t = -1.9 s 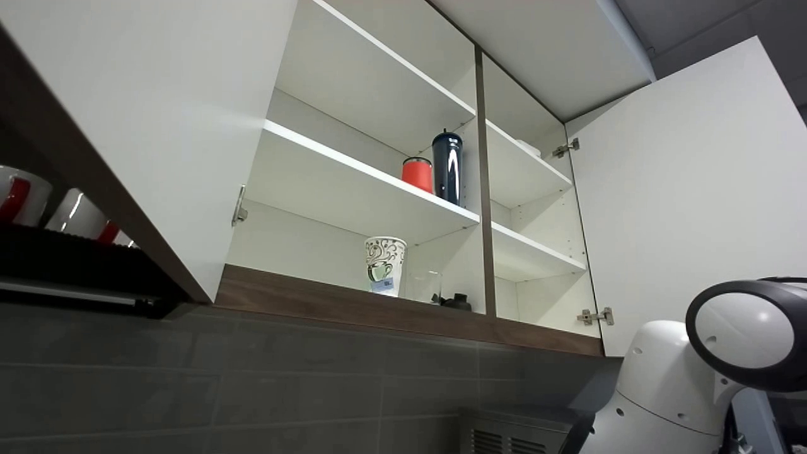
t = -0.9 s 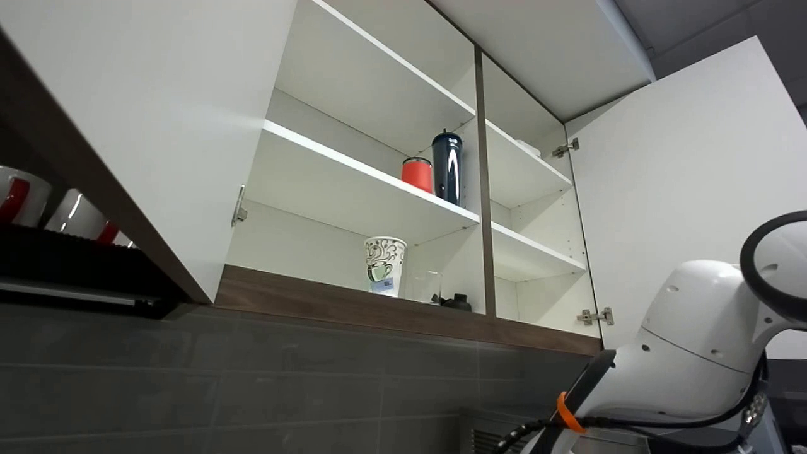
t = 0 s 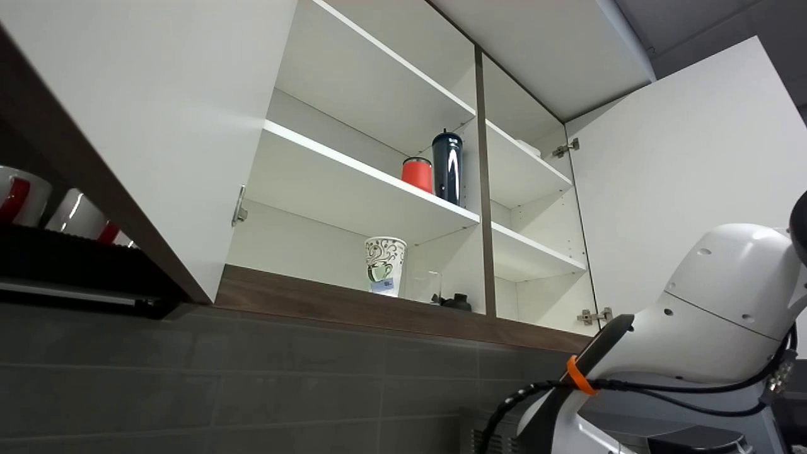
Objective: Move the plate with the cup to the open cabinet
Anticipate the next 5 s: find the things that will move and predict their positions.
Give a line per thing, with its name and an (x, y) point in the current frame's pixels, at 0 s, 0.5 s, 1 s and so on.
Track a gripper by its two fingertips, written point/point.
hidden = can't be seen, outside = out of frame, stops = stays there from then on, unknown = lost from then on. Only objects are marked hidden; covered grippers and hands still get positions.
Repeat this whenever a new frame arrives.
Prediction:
white paper plate with patterned rim: hidden hidden hidden hidden hidden (409, 453) (397, 428) (379, 394) (360, 362) (364, 355) (369, 342)
patterned paper cup: hidden hidden hidden hidden hidden (416, 415) (400, 385) (386, 357) (371, 330) (374, 321) (377, 307)
gripper: outside outside outside outside outside outside (442, 441)/(440, 440) (415, 406)/(414, 404) (397, 382)/(395, 381) (397, 382)/(396, 381) (412, 358)/(411, 356)

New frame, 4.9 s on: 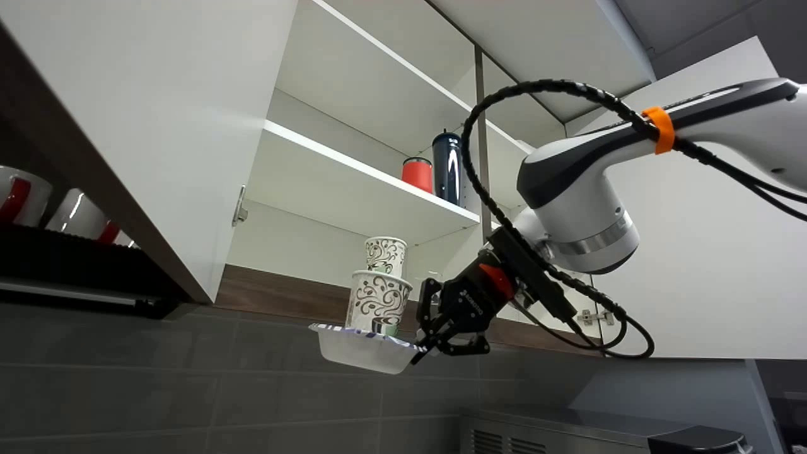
white paper plate with patterned rim: (368, 348) (378, 305) (381, 267) (369, 248) (361, 250) (346, 253) (331, 257) (324, 261) (319, 265) stops
patterned paper cup: (376, 313) (385, 273) (389, 237) (376, 220) (367, 223) (354, 228) (342, 233) (336, 237) (332, 241) (326, 245) (320, 246)
gripper: (409, 363)/(407, 362) (425, 313)/(423, 311) (426, 284)/(424, 282) (405, 263)/(404, 262) (394, 264)/(392, 262) (381, 267)/(380, 265) (365, 268)/(364, 267) (357, 271)/(356, 270) (352, 276)/(351, 274) (348, 277)/(344, 273) (358, 282)/(336, 258)

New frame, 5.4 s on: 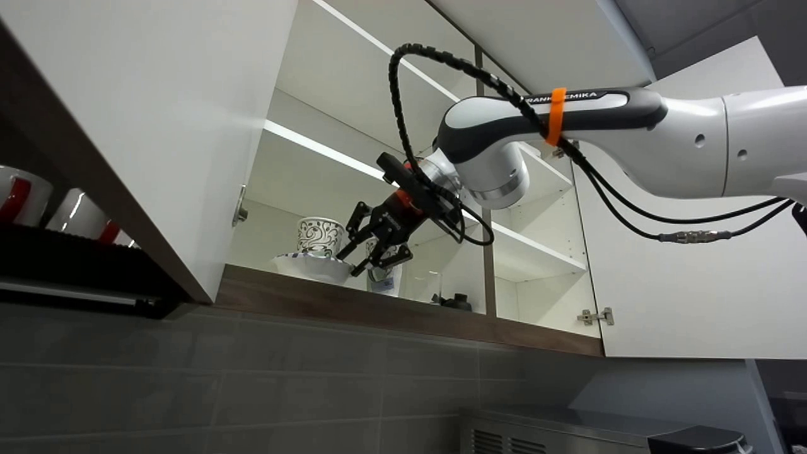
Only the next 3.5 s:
gripper: (353, 276)/(339, 259) (364, 272)/(340, 244) (382, 267)/(350, 236) (419, 267)/(375, 231) (448, 287)/(409, 256) (463, 288)/(437, 263) (483, 305)/(463, 284) unknown

